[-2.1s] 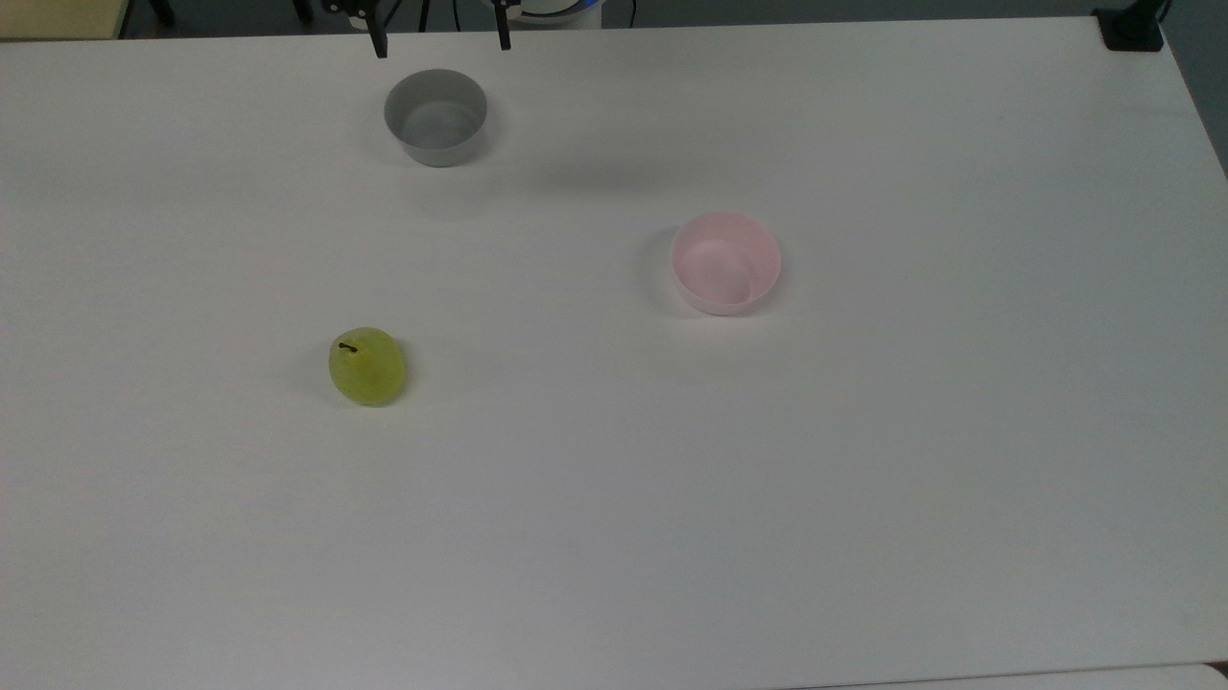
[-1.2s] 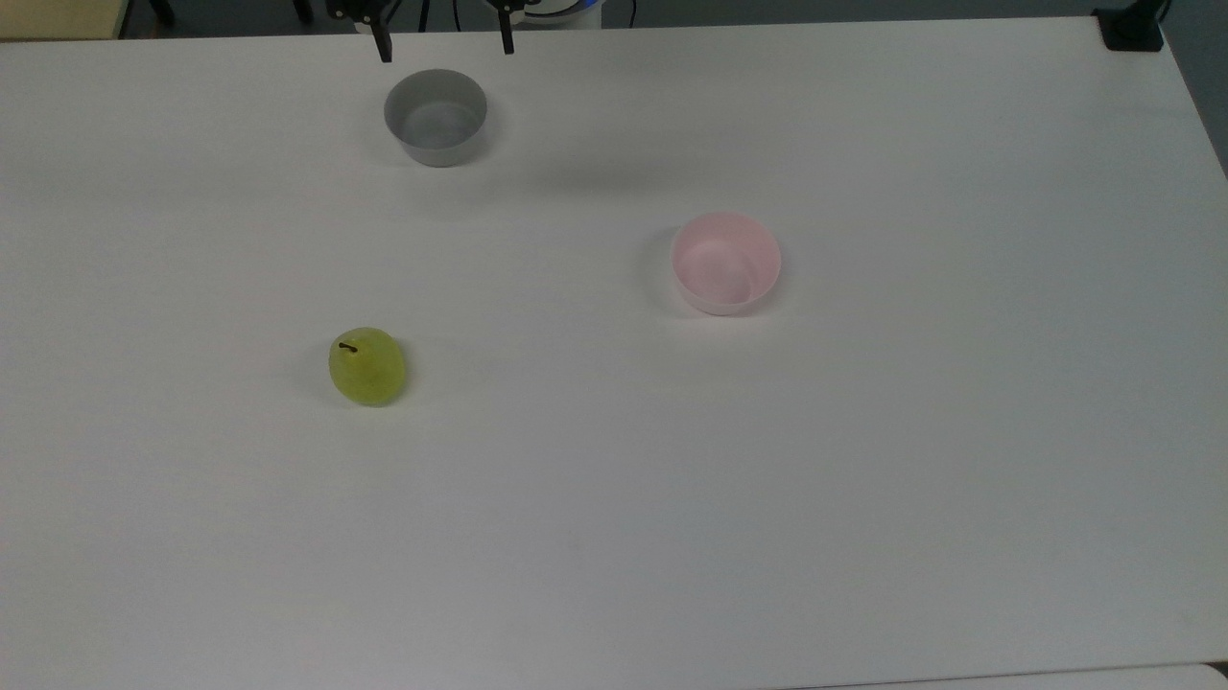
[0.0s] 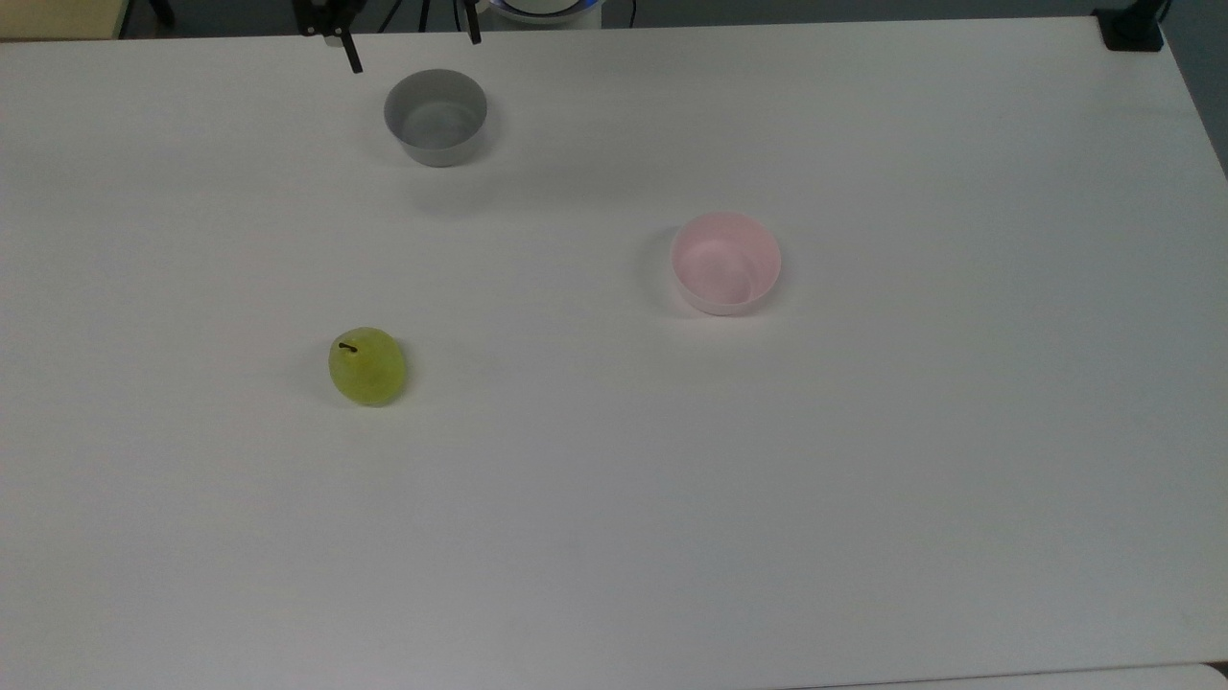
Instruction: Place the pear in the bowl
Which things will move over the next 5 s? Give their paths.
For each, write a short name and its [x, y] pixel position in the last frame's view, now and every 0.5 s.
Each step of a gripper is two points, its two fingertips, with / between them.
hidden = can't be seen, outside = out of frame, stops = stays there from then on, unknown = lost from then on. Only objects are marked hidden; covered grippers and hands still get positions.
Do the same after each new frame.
green pear: [368, 366] [368, 366] [368, 366] [368, 366] [368, 366] [368, 366] [374, 367] [375, 344] [375, 282] [387, 159] [413, 95]
gripper: [364, 66]/[472, 43] [356, 93]/[460, 69] [326, 150]/[429, 131] [312, 237]/[411, 229] [324, 312]/[417, 306] [328, 350]/[418, 347] [338, 373]/[410, 371] [339, 374]/[400, 373] [336, 287]/[401, 285] [349, 168]/[416, 163] [375, 101]/[444, 93]

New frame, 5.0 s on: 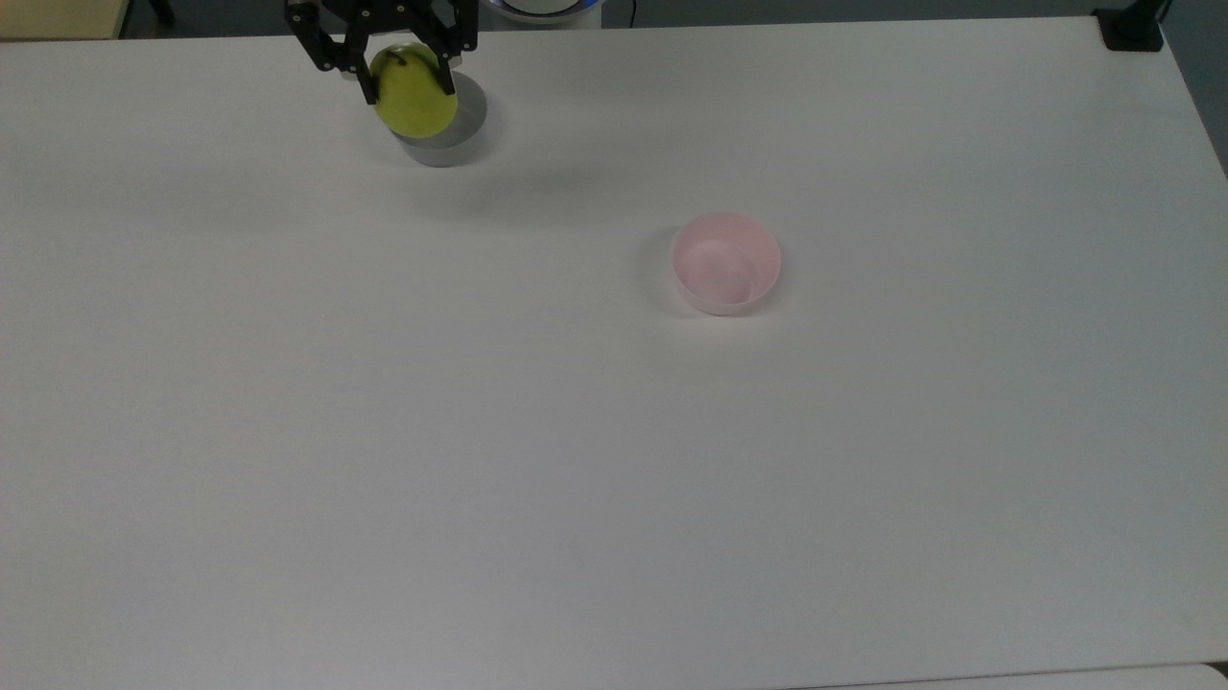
green pear: [414, 92] [490, 108] [584, 149] [685, 207] [724, 247] [741, 261] stops
gripper: [377, 101]/[446, 92] [449, 110]/[519, 105] [556, 154]/[623, 146] [660, 214]/[721, 205] [700, 266]/[758, 258] [718, 278]/[773, 269] [709, 279]/[782, 268] [683, 266]/[768, 255] [596, 181]/[691, 178] [470, 73]/[574, 82] [375, 31]/[482, 35]

